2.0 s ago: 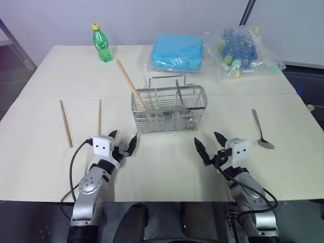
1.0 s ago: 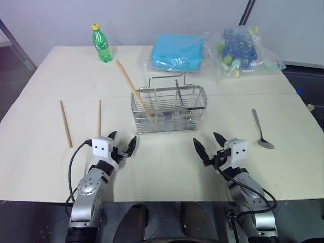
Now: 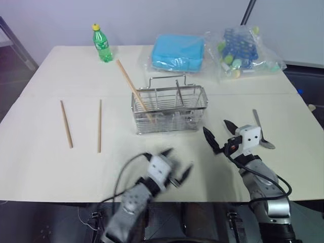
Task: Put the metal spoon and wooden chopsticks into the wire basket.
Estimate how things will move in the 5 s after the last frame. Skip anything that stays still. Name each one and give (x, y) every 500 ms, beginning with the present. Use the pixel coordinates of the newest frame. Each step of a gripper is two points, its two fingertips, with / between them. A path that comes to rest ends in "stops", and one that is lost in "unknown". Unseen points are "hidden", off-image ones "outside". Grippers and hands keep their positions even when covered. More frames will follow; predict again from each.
left gripper: (173, 148)/(193, 165) (109, 116)/(126, 129) (110, 97)/(124, 118) (116, 110)/(126, 135) (142, 117)/(147, 143) (147, 114)/(153, 139) (145, 113)/(153, 138) stops
right gripper: (204, 127)/(224, 120) (201, 127)/(222, 120) (201, 129)/(222, 121) (200, 128)/(221, 121) (212, 127)/(233, 118) (235, 121)/(256, 112) (241, 121)/(261, 111) (243, 121)/(263, 110) (242, 124)/(258, 112) (241, 125)/(255, 112) (242, 125)/(255, 114)

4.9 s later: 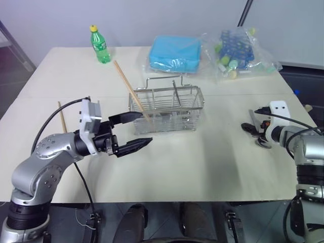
metal spoon: (259, 132) (256, 132) (254, 124) (255, 85) (224, 55) (198, 57) (186, 66) (186, 85) (189, 100) stops
left gripper: (143, 114)/(153, 138) (143, 115)/(153, 139) (143, 116)/(152, 141) (142, 118)/(152, 142) (144, 120)/(153, 143) (144, 123)/(153, 146) (143, 123)/(153, 145) (142, 123)/(153, 144) (136, 122)/(148, 142) (115, 124)/(131, 138) (104, 125)/(123, 133)
right gripper: (241, 125)/(255, 112) (248, 125)/(253, 121) (250, 118)/(254, 116) (254, 77)/(258, 76) (222, 47)/(227, 46) (195, 48)/(200, 48) (182, 58)/(187, 58) (177, 61)/(190, 61) (177, 61)/(199, 58) (199, 79)/(221, 69) (198, 129)/(215, 110)

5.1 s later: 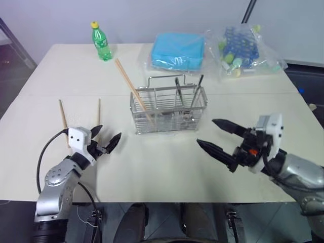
wooden chopstick: (99, 126) (99, 126) (99, 126) (99, 126) (99, 126) (96, 126) (91, 115) (75, 64) (104, 37) (144, 50) (150, 68)
left gripper: (102, 125)/(121, 132) (93, 117)/(114, 119) (90, 119)/(110, 121) (87, 121)/(107, 123) (88, 124)/(106, 125) (94, 126)/(98, 126) (89, 115)/(92, 115) (72, 65)/(76, 65) (102, 26)/(106, 27) (143, 55)/(146, 57) (145, 68)/(152, 71)
right gripper: (196, 140)/(212, 120) (190, 151)/(205, 130) (189, 150)/(203, 129) (187, 148)/(201, 127) (188, 146)/(203, 126) (189, 145)/(205, 125) (190, 145)/(205, 126) (191, 148)/(206, 128) (193, 153)/(208, 129) (192, 149)/(208, 126) (192, 144)/(208, 121)

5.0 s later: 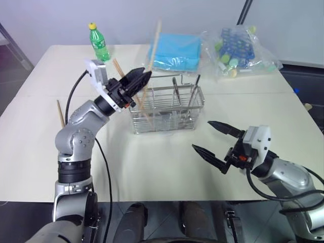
wooden chopstick: (150, 68) (154, 92) stops
wooden chopstick: (66, 124) (66, 124) (66, 124) (66, 124) (62, 125) (59, 125) (60, 114) (77, 57) (107, 11) (137, 50) (145, 60)
left gripper: (145, 68)/(152, 71) (137, 42)/(156, 49) (51, 56)/(77, 50) (29, 111)/(54, 104) (39, 118)/(56, 113) (48, 124)/(57, 121) (57, 115)/(61, 114) (72, 51)/(76, 51) (101, 0)/(105, 0) (136, 53)/(140, 54) (143, 75)/(146, 77)
right gripper: (192, 144)/(208, 121) (190, 145)/(206, 123) (185, 157)/(196, 129) (184, 156)/(193, 129) (186, 153)/(196, 127) (188, 149)/(199, 125) (190, 147)/(202, 123) (191, 151)/(204, 125) (192, 154)/(206, 128) (190, 147)/(206, 123) (190, 144)/(206, 119)

